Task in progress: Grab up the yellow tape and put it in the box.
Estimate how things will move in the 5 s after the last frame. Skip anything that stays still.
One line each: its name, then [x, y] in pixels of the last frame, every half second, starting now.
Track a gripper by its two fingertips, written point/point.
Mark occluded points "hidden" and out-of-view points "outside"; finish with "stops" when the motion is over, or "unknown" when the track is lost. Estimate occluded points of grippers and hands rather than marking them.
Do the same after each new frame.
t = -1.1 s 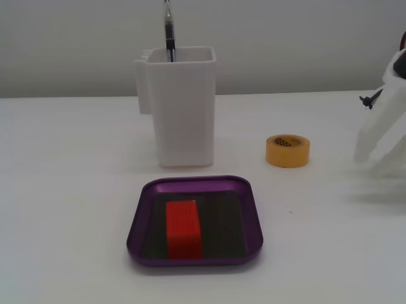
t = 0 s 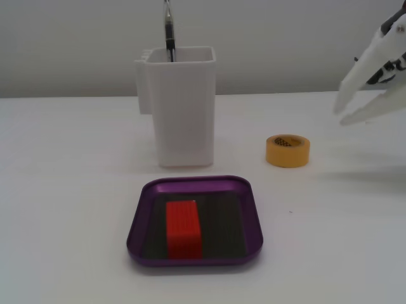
yellow tape roll: [288, 151] [288, 151] [288, 151] [288, 151] [292, 153] [308, 149] [301, 60] [250, 135] [220, 173] [204, 191] [200, 194]
white robot gripper: [337, 113]/[341, 123] [321, 121]/[339, 131] [306, 128]/[336, 139] [290, 136]/[333, 146] [298, 151]/[343, 163] [314, 149]/[332, 162] [309, 59]/[322, 90] [257, 134]/[273, 159] [226, 169]/[251, 185] [208, 181]/[245, 191] [208, 96]/[255, 117]

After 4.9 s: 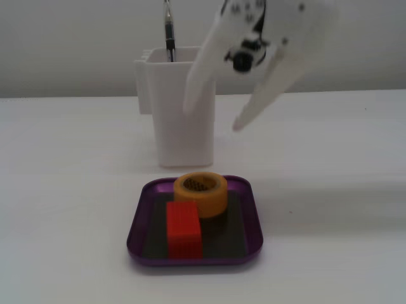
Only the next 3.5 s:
white robot gripper: [188, 113]/[235, 130] [287, 29]/[333, 64] [323, 122]/[359, 152] [333, 144]/[366, 172] [350, 155]/[368, 172] [357, 160]/[368, 172] stops

